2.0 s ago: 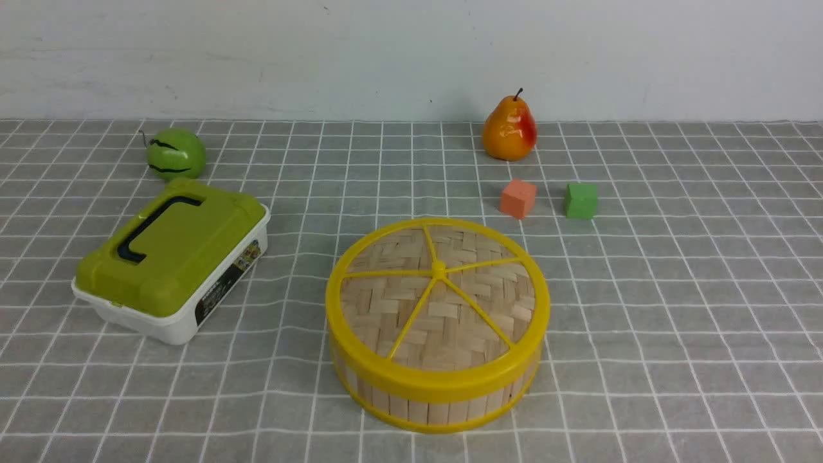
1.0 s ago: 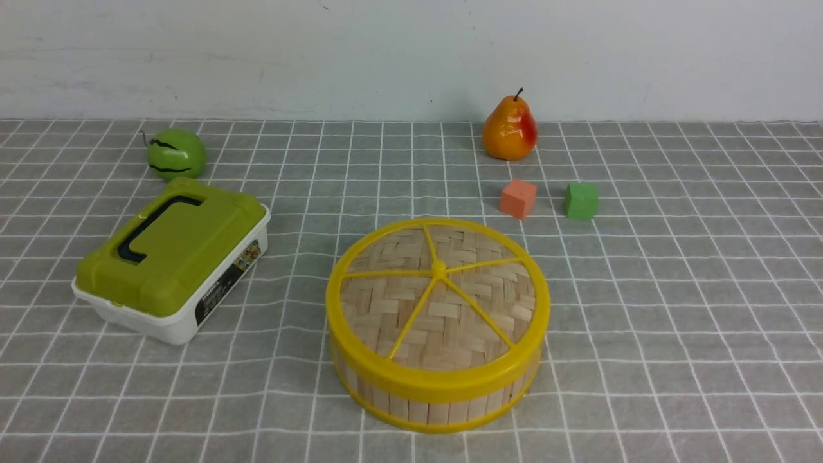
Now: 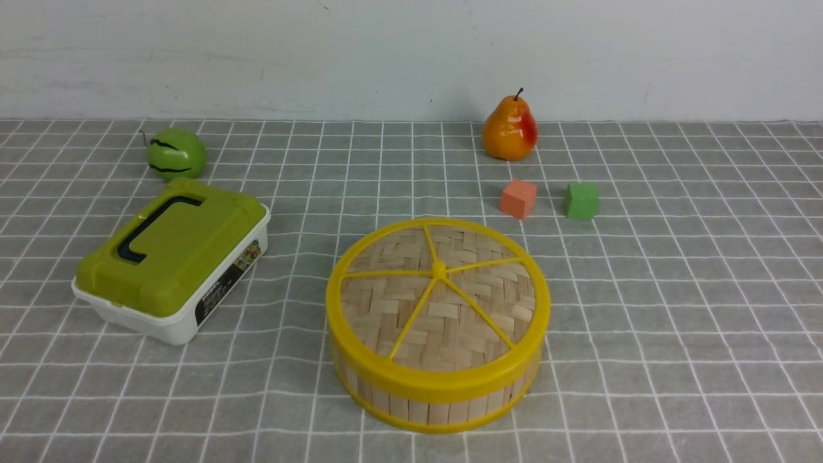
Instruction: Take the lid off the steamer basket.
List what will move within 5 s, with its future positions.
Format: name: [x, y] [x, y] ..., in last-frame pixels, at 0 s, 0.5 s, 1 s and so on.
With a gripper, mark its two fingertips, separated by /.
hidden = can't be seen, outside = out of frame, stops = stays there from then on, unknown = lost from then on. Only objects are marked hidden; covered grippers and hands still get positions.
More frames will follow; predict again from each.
yellow-rimmed woven steamer lid: [438, 306] [438, 306] [438, 306] [438, 306] [438, 306] [438, 306] [438, 306] [438, 306] [447, 288] [455, 270] [607, 279]
robot's right gripper: outside outside outside outside [796, 222]/[797, 221] [541, 220]/[548, 215] [423, 248]/[465, 224] [427, 270]/[456, 255] [423, 275]/[446, 264] [442, 227]/[451, 223] [611, 57]/[623, 52]

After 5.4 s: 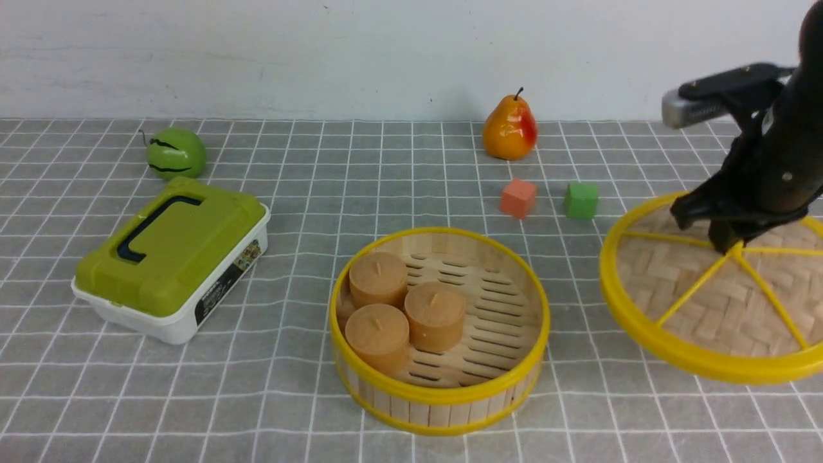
yellow-rimmed woven steamer lid: [729, 286] [679, 331] [671, 338] stops
robot's right gripper: [715, 238]/[726, 234] [662, 294]/[675, 291] [698, 177]/[743, 170] outside outside outside outside outside outside outside outside

